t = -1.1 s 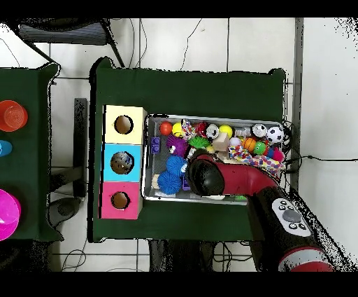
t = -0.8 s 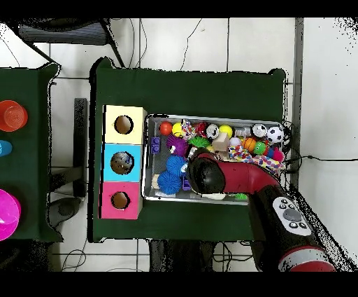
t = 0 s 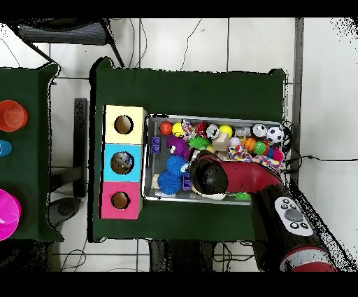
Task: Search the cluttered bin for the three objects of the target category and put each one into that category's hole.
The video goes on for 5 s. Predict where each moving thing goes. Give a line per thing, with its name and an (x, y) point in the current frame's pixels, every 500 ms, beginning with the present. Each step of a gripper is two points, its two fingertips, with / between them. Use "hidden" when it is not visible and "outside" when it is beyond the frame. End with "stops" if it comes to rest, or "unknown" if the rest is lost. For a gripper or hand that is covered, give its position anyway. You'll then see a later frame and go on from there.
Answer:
gripper: (198, 150)/(208, 153) (200, 155)/(210, 159) (208, 156)/(217, 160) (213, 163)/(222, 167) (206, 168)/(215, 173) (204, 170)/(213, 174) (203, 170)/(212, 174) (200, 168)/(210, 172) stops

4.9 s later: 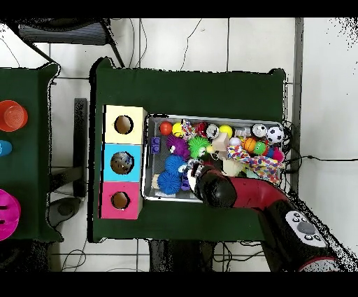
small black-and-white soccer ball: (194, 165) (194, 165) (193, 165) (192, 165) (191, 165) (191, 165) (192, 165) (196, 164) (202, 164) (207, 166) (201, 168)
gripper: (199, 166)/(208, 170) (197, 167)/(206, 171) (193, 166)/(203, 169) (188, 161)/(197, 164) (187, 164)/(197, 166) (191, 166)/(195, 168) (193, 167)/(197, 168) (197, 165)/(202, 167) (204, 167)/(209, 168) (209, 171)/(213, 173) (205, 174)/(209, 176)

